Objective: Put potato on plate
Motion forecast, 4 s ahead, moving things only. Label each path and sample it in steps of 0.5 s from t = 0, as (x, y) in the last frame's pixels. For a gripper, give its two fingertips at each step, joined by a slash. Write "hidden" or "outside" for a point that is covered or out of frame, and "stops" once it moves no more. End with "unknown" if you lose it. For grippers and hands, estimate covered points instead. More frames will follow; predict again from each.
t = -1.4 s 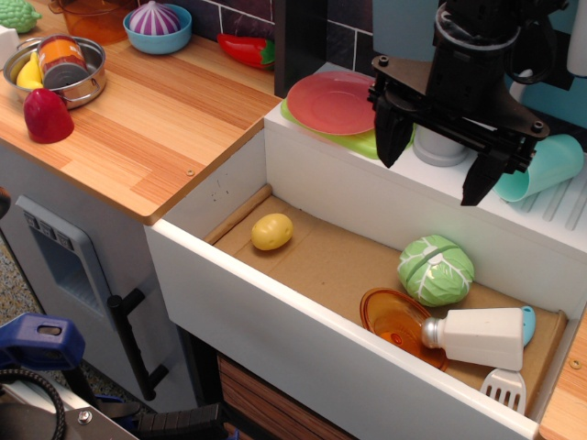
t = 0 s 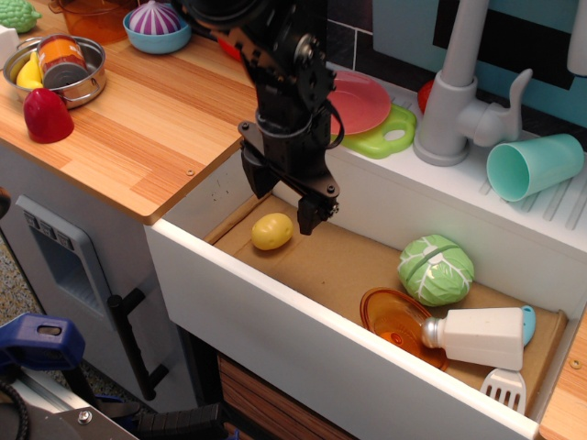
yellow potato: (271, 231) (271, 231) (271, 231) (271, 231) (271, 231) (281, 230) (271, 195) (296, 121) (281, 76)
black robot gripper: (260, 197)/(305, 234) (265, 202)/(312, 230) (266, 206)/(313, 230) (257, 204)/(303, 230) (250, 224)/(295, 250) (253, 232)/(295, 254) (250, 201)/(287, 220) (269, 124)/(308, 154) (256, 78)/(293, 107)

